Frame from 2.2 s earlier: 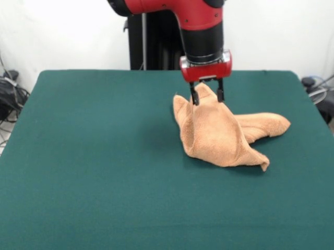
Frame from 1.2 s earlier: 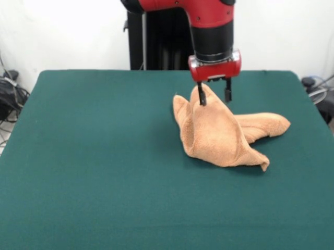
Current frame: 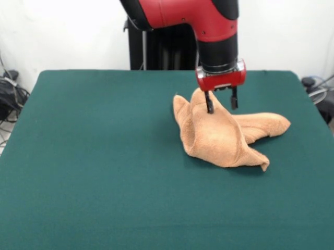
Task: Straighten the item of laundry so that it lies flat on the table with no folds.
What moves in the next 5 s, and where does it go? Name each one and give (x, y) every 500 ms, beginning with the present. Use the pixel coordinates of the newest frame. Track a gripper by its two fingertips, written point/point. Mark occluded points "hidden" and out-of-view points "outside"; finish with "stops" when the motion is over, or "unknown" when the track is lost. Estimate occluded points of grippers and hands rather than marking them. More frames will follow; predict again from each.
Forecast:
gripper: (234, 109)/(216, 112) (226, 111)/(226, 111) (227, 110)/(227, 110) (231, 106)/(214, 109) (228, 106)/(211, 109) (230, 108)/(213, 111) (231, 108)/(214, 112) (229, 108)/(212, 111) (228, 105)/(211, 108) (227, 103)/(209, 106) (230, 107)/(214, 110)

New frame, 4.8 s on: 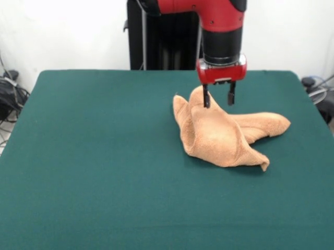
gripper: (230, 105)/(213, 107) (232, 110)/(215, 113) (232, 114)/(216, 116) (232, 114)/(216, 116) (225, 115)/(219, 116) (219, 117)/(219, 117) (229, 118)/(219, 119) (236, 113)/(219, 116) (223, 113)/(206, 115) (218, 121)/(201, 123) (215, 122)/(200, 123)

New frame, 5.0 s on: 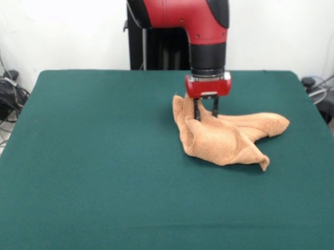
orange towel: (221, 132) (221, 131) (219, 128) (212, 117) (205, 104) (197, 97) (175, 79) (168, 77) (157, 80) (143, 74) (126, 92)
gripper: (217, 121)/(201, 123) (205, 123)/(205, 123) (205, 122)/(205, 122) (199, 99)/(198, 100) (187, 74)/(186, 74) (183, 59)/(182, 59) (170, 35)/(169, 36) (161, 25)/(160, 25) (155, 34)/(155, 35) (139, 17)/(138, 17) (117, 15)/(116, 15)

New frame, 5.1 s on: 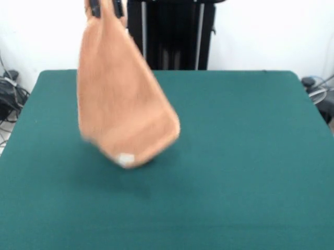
orange towel: (122, 96) (115, 151) stops
gripper: (113, 19)/(106, 19) (122, 19)/(97, 20) (129, 26)/(104, 27) (172, 43)/(148, 46) (199, 59)/(177, 64) (208, 81)/(189, 86) (209, 85)/(190, 90) (208, 84)/(188, 89) (201, 90)/(181, 95) (187, 97)/(168, 101) (182, 106)/(164, 109)

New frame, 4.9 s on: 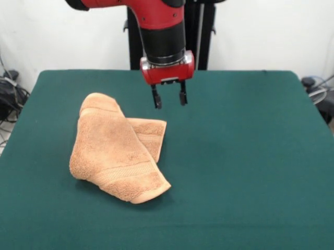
gripper: (183, 104)/(165, 107) (179, 108)/(162, 111) (176, 109)/(158, 111) (175, 118)/(158, 120) (176, 122)/(159, 124) (176, 124)/(159, 126) (176, 124)/(159, 126) (175, 125)/(159, 126) (160, 126)/(160, 127) stops

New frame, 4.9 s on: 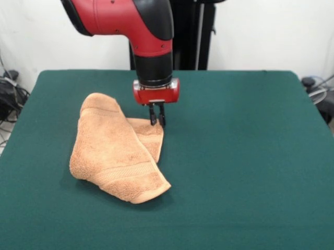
orange towel: (115, 151) (122, 145) (136, 132) (164, 114) (203, 90) (219, 91) (216, 111) (218, 125) stops
gripper: (161, 126)/(160, 126) (165, 111)/(164, 111) (175, 83)/(174, 83) (194, 53)/(193, 53) (218, 17)/(218, 17) (223, 3)/(222, 3) (220, 10)/(208, 11) (219, 23)/(196, 25) (212, 26)/(189, 28) (213, 31)/(191, 32) (229, 53)/(208, 55)

